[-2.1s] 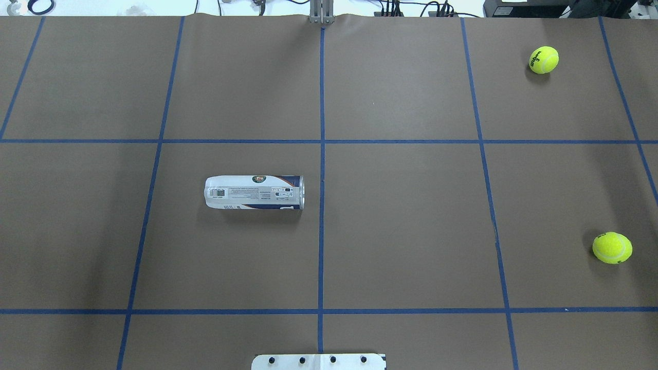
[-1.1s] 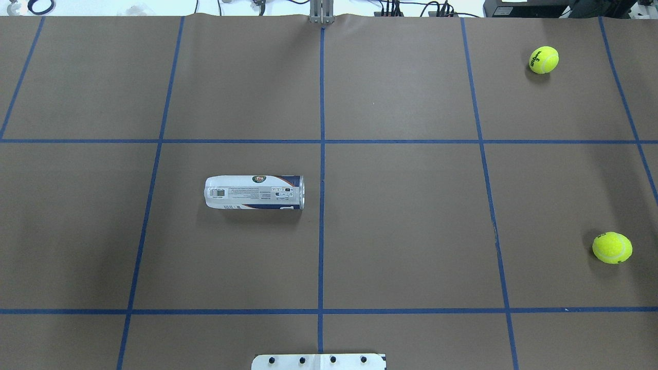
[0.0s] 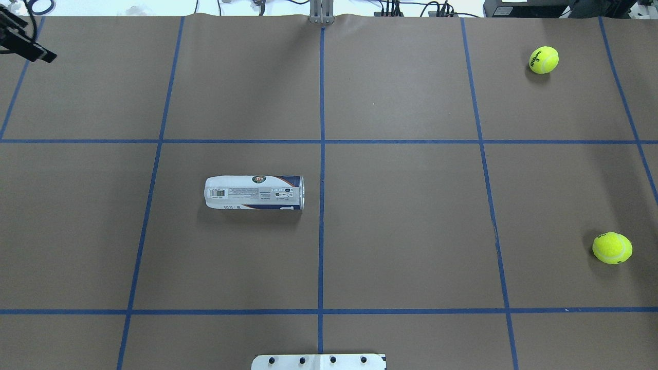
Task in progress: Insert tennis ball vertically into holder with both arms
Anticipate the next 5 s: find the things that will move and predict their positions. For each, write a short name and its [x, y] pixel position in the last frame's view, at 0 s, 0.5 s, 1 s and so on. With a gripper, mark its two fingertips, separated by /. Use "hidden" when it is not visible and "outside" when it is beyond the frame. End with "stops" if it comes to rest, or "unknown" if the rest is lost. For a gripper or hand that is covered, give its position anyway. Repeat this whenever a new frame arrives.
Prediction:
robot's left gripper: [30, 29]/[55, 59] [175, 41]/[191, 79] [257, 85]/[262, 125] [287, 134]/[287, 174] [291, 154]/[290, 192] [290, 164]/[290, 201] [292, 175]/[292, 212] [294, 178]/[293, 214] [296, 179]/[295, 215] stops

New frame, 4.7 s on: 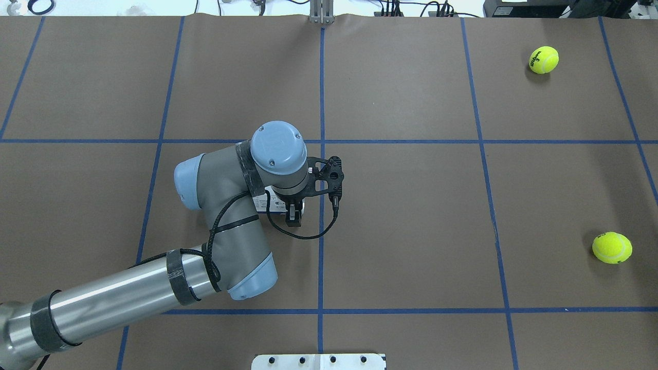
clear tennis ball can with white label: [255, 195] [276, 178] [297, 161] [342, 135] [344, 103] [330, 103] [330, 131] [328, 141] stops
robot's left gripper: [297, 184]/[296, 216] [304, 177]/[304, 206] [332, 134]/[338, 167] [373, 99]/[387, 134] [356, 57]/[378, 88] [329, 65]/[354, 89] [327, 97]/[352, 120] [323, 106]/[349, 130] [319, 109]/[346, 135] stops

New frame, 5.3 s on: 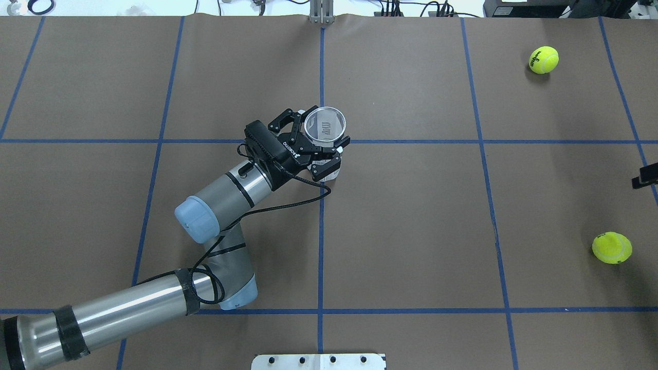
yellow tennis ball: [612, 248] [612, 248] [612, 248] [601, 238] [549, 194] [497, 149] [429, 107] [344, 89] [327, 102] [326, 126] [327, 151]
robot's right gripper: [635, 183]/outside [612, 229]/[652, 232] [599, 244]/[639, 246] [590, 253]/[624, 253] [557, 224]/[584, 225] [486, 157]/[514, 162] [406, 107]/[438, 118] [324, 89]/[358, 102] [306, 102]/[340, 115] [305, 102]/[348, 117] [305, 101]/[352, 118]

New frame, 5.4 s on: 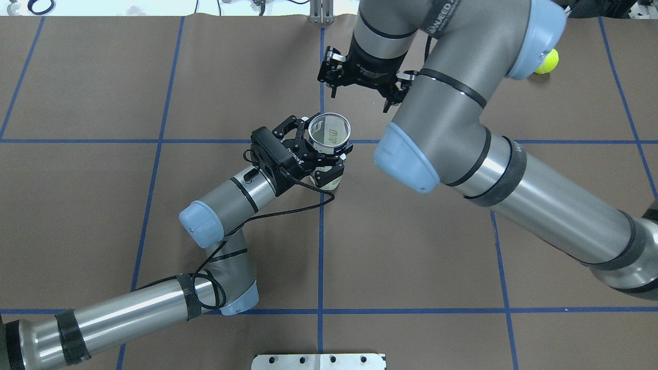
yellow tennis ball: [544, 60] hidden [544, 60] [544, 60] [544, 60] [544, 60] [541, 53] [523, 39] [481, 40] [427, 74] [379, 106]
robot's right gripper: [337, 94]/[384, 107] [445, 75]/[489, 74] [502, 73]/[538, 67] [533, 69]/[568, 54] [534, 66]/[568, 48] [531, 71]/[562, 54] [537, 62]/[561, 50] [507, 45]/[532, 39] [464, 41]/[490, 44] [409, 79]/[438, 87] [356, 105]/[388, 117]

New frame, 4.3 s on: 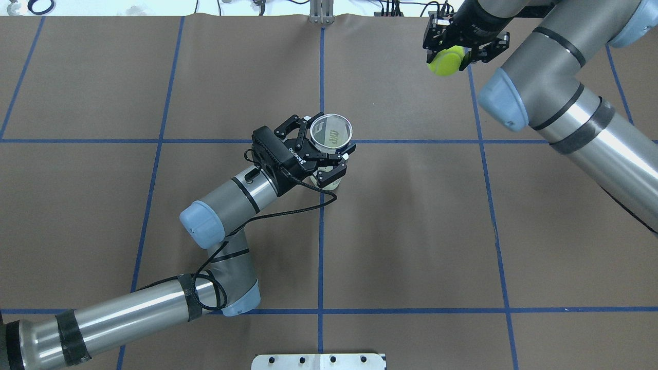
yellow tennis ball: [445, 60] [394, 99] [354, 113] [330, 118] [327, 147] [327, 154] stops
robot's left gripper: [325, 116]/[354, 144] [324, 116]/[353, 144] [320, 121]/[349, 149] [320, 121]/[348, 150] [320, 121]/[349, 150] [322, 120]/[350, 149] [325, 114]/[355, 143] [320, 104]/[351, 134] [272, 78]/[303, 109] [187, 45]/[216, 77] [77, 21]/[105, 50]
robot's right gripper: [428, 62]/[456, 69] [374, 99]/[405, 111] [333, 111]/[366, 124] [312, 115]/[346, 126] [301, 109]/[350, 126] [307, 108]/[356, 123] [367, 89]/[414, 96] [468, 62]/[513, 59] [572, 64]/[612, 57] outside outside

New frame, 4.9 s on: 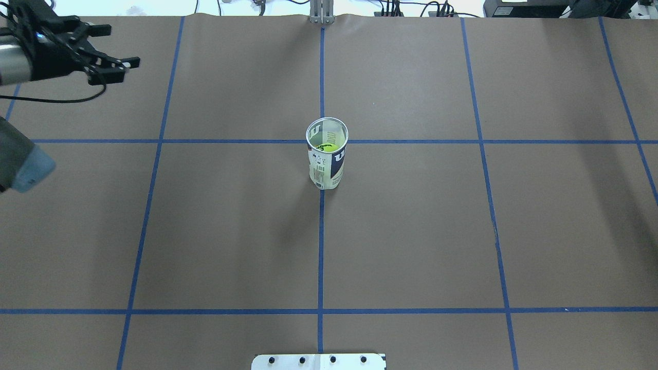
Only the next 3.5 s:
robot's left gripper: [106, 29]/[133, 59] outside/[21, 35] outside outside outside outside outside outside

